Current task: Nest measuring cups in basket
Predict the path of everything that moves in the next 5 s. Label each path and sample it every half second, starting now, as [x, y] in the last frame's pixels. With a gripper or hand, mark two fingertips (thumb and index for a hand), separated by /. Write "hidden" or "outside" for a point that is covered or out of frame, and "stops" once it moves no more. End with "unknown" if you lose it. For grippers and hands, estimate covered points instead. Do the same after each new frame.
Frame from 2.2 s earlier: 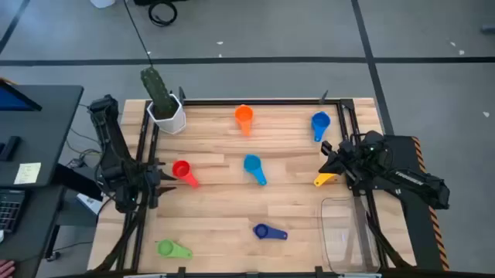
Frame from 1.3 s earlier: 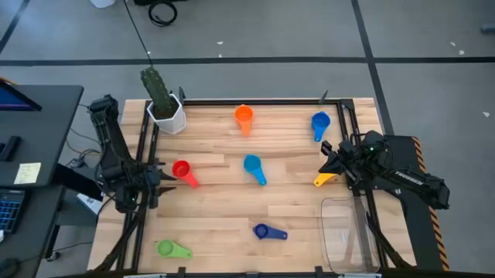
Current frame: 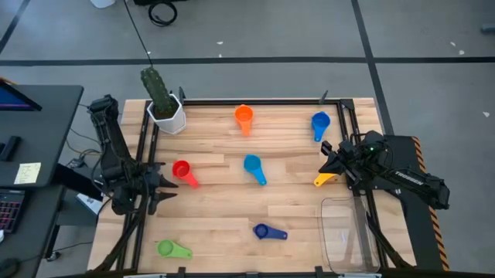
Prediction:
robot's left gripper: [179, 187]/[178, 195] [177, 196]/[176, 204] [177, 197]/[175, 204] [175, 174]/[175, 178] [178, 160]/[178, 160] [186, 151]/[186, 151] [209, 131]/[209, 131] [224, 128]/[224, 128] [231, 121]/[231, 122] [232, 118]/[232, 119] [229, 116]/[229, 117]
robot's right gripper: [319, 170]/[319, 170] [319, 170]/[319, 170] [319, 170]/[319, 170] [319, 170]/[319, 170] [319, 170]/[319, 170] [319, 170]/[319, 170] [319, 170]/[319, 170] [319, 170]/[319, 170] [315, 160]/[315, 159] [313, 145]/[312, 145] [319, 128]/[319, 127]

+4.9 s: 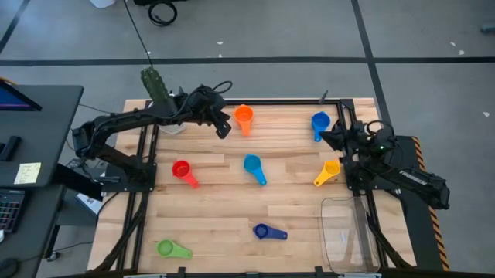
robot's right gripper: [319, 132]/[319, 131] [316, 120]/[316, 120] [311, 116]/[312, 116] [307, 112]/[311, 111] [310, 108]/[314, 107] [308, 115]/[313, 114] [310, 124]/[315, 123] [312, 124]/[316, 123] [311, 126]/[315, 126] [307, 128]/[311, 128] [285, 123]/[288, 124]

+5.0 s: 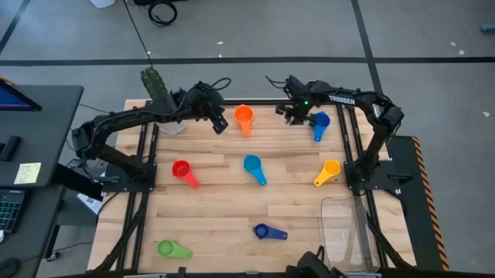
robot's right gripper: [285, 123]/[288, 124] [286, 118]/[289, 118] [304, 120]/[304, 120] [313, 123]/[315, 123] [311, 124]/[314, 124] [312, 123]/[315, 123] [313, 122]/[317, 122] [313, 123]/[316, 123] [309, 126]/[312, 126] [289, 123]/[290, 123] [269, 107]/[271, 107]

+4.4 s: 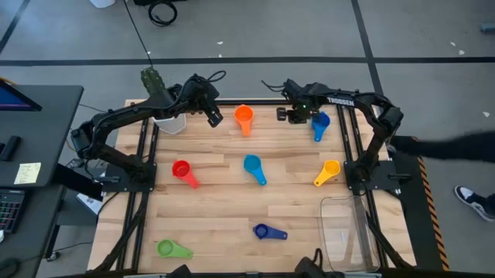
hand on the left: outside outside outside outside outside outside outside [216, 276]/[220, 267] [222, 272]/[222, 262] [227, 268]/[225, 258] [229, 264]/[228, 255]
robot's left gripper: [218, 103]/[218, 104] [218, 103]/[218, 104] [220, 106]/[220, 106] [232, 114]/[232, 114] [237, 111]/[238, 114] [243, 111]/[247, 113] [241, 111]/[243, 116] [239, 117]/[238, 122] [237, 119]/[235, 124] [241, 113]/[239, 118] [242, 112]/[240, 117]
robot's right gripper: [290, 123]/[293, 123] [273, 112]/[275, 112] [264, 107]/[267, 107] [264, 97]/[266, 96] [275, 81]/[276, 81] [277, 80]/[278, 80] stops

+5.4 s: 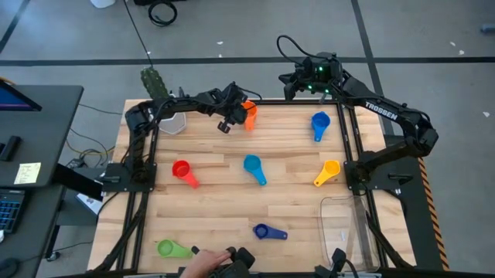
orange measuring cup: [248, 114] [250, 121] [252, 127] [253, 133] [252, 135] stops
robot's left gripper: [243, 114]/[241, 118] [245, 116]/[243, 119] [249, 125]/[248, 125] [249, 138]/[249, 139] [247, 141]/[247, 142] [248, 137]/[247, 139] [246, 140]/[246, 141] [247, 141]/[246, 141] [247, 138]/[245, 142] [247, 128]/[245, 132] [244, 116]/[243, 120]
robot's right gripper: [279, 78]/[280, 77] [279, 77]/[280, 76] [279, 77]/[280, 76] [279, 77]/[280, 76] [279, 77]/[280, 76] [289, 78]/[290, 77] [295, 79]/[296, 78] [295, 79]/[296, 78] [295, 79]/[296, 78] [309, 95]/[310, 94] [329, 101]/[331, 101]

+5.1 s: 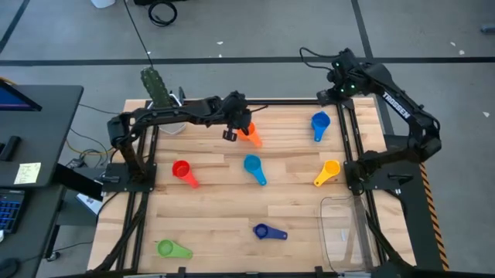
robot's right gripper: [328, 100]/[331, 99] [326, 107]/[331, 107] [324, 112]/[329, 113] [320, 113]/[325, 113] [323, 113]/[327, 111] [324, 116]/[328, 114] [324, 117]/[328, 116] [326, 117]/[327, 116] stops

